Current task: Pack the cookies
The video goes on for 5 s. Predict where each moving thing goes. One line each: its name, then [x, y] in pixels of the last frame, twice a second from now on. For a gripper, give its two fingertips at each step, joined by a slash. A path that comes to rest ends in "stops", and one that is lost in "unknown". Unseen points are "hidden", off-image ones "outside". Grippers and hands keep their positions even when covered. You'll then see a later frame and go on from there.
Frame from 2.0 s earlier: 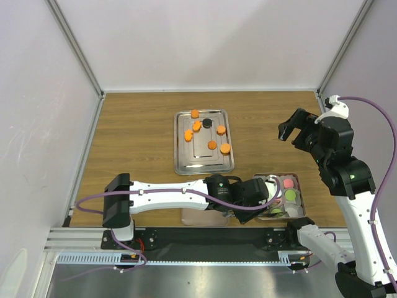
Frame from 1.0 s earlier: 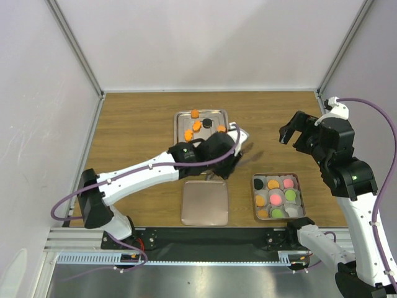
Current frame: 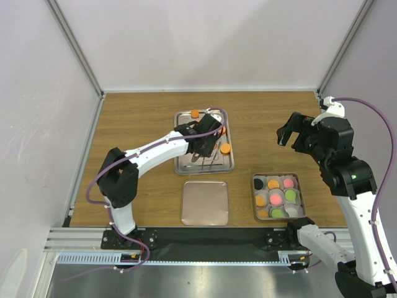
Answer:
orange cookie: [221, 130] [221, 130] [221, 130] [221, 130] [221, 129] [228, 133] [248, 149] [273, 181] [283, 200] [290, 205] [290, 208]
metal tongs: [210, 149] [212, 147] [213, 146] [213, 145] [213, 145] [217, 147] [231, 161] [256, 189] [264, 204] [273, 208] [273, 209]
robot's left gripper: [198, 149]/[207, 152] [201, 145]/[210, 149] [202, 144]/[211, 147] [202, 142]/[211, 146] [204, 142]/[211, 144] [204, 139]/[210, 141] [227, 164]/[233, 169] [243, 190]/[248, 197] [253, 204]/[257, 211] [260, 207]/[264, 215] [260, 207]/[264, 216]
robot's right gripper: [279, 130]/[304, 136] [279, 130]/[304, 135] [279, 129]/[304, 135] [279, 129]/[304, 135] [279, 129]/[304, 135] [279, 129]/[304, 135] [280, 127]/[304, 133] [285, 122]/[310, 130] [288, 121]/[314, 128] stops

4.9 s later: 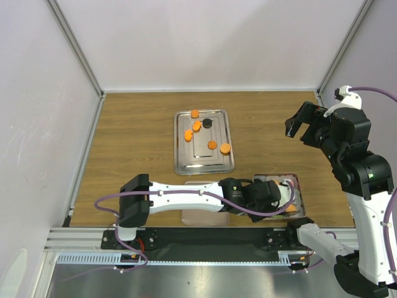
metal tongs: [273, 209] [272, 209] [268, 200] [204, 162] [152, 137] [148, 140] [148, 146] stops
robot's left gripper: [260, 207]/[264, 216] [260, 206]/[265, 216] [258, 197]/[263, 206] [221, 157]/[230, 162] [152, 141]/[161, 139] [143, 147]/[154, 143] [142, 153]/[157, 148] [139, 145]/[157, 138] [150, 162]/[168, 159] [154, 176]/[172, 175] [161, 181]/[177, 180]
robot's right gripper: [288, 121]/[314, 129] [288, 121]/[314, 129] [288, 122]/[314, 129] [276, 129]/[300, 135] [263, 137]/[285, 141] [259, 140]/[280, 143] [258, 141]/[279, 144] [256, 146]/[277, 149] [231, 171]/[251, 170] [220, 199]/[238, 199] [221, 194]/[231, 194]

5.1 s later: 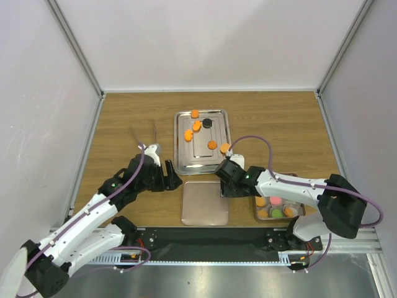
rose-gold square lid: [205, 203] [205, 203] [204, 204] [207, 201] [208, 191] [211, 187] [214, 179] [213, 160] [209, 166] [211, 166] [214, 165]
robot's left gripper: [165, 182]/[181, 181] [172, 185]/[187, 185] [172, 187]/[187, 188] [173, 191]/[188, 192] [182, 190]/[195, 191] [194, 188]/[198, 189] [199, 180]/[201, 180] [201, 162]/[203, 161] [197, 169]/[198, 167] stops
robot's right gripper: [223, 193]/[233, 193] [226, 191]/[233, 190] [225, 192]/[228, 192] [229, 189]/[229, 189] [231, 181]/[231, 181] [234, 177]/[234, 177] [233, 165]/[249, 166] [217, 186]/[235, 169] [212, 189]/[229, 169] [209, 191]/[223, 172] [209, 185]/[219, 170]

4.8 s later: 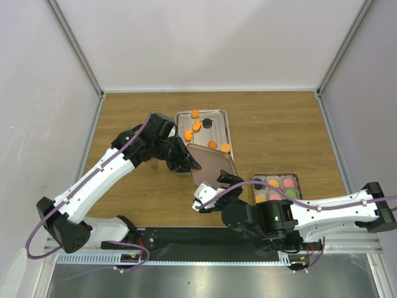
rose-gold square lid: [213, 166] [216, 164] [221, 166] [234, 152] [234, 152] [233, 156] [237, 158] [245, 166] [259, 186] [274, 188] [279, 189]
robot's left gripper: [198, 169]/[200, 168] [200, 167]/[201, 165] [192, 160]/[206, 148] [175, 138]/[184, 133] [198, 147]/[207, 148] [213, 151]/[217, 152] [216, 155]/[216, 155] [222, 161]/[222, 161] [244, 177]/[244, 177] [259, 178]/[259, 177] [266, 178]/[266, 177]
robot's right gripper: [209, 187]/[221, 170] [211, 180]/[216, 173] [214, 174]/[216, 172] [231, 144]/[234, 142] [241, 143]/[243, 143] [241, 143]/[242, 143] [248, 138]/[249, 138] [256, 144]/[272, 152] [280, 145]/[302, 156] [284, 155]/[307, 167] [284, 158]/[306, 170]

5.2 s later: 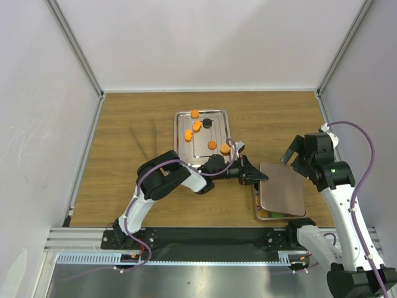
rose-gold square lid: [282, 189] [283, 191] [283, 192] [283, 192] [281, 193] [278, 195] stops
robot's left gripper: [268, 178]/[268, 178] [269, 180]/[269, 179] [268, 183]/[269, 182] [268, 184]/[268, 183] [266, 185]/[266, 184] [261, 187]/[261, 186] [256, 188]/[257, 186] [250, 192]/[251, 189] [244, 198]/[246, 193] [247, 198]/[252, 194] [250, 198]/[257, 195]
robot's right gripper: [285, 158]/[307, 171] [289, 158]/[308, 173] [290, 160]/[308, 175] [293, 162]/[309, 178] [290, 167]/[306, 182] [289, 168]/[306, 183] [289, 168]/[305, 183] [289, 168]/[305, 183] [288, 167]/[304, 183] [285, 168]/[302, 183] [283, 170]/[300, 184]

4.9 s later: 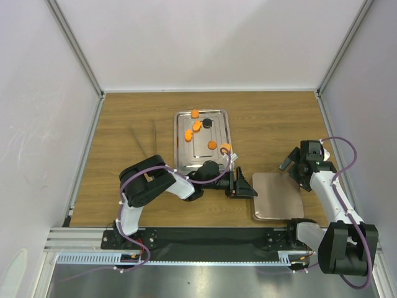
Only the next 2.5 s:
robot's left gripper: [251, 197]/[257, 194] [249, 200]/[257, 198] [249, 200]/[256, 199] [251, 200]/[256, 199] [249, 199]/[256, 198] [243, 175]/[252, 176]
robot's right gripper: [283, 170]/[300, 184] [281, 171]/[299, 184] [279, 171]/[298, 184] [276, 169]/[295, 181] [280, 164]/[299, 177] [280, 147]/[299, 160]

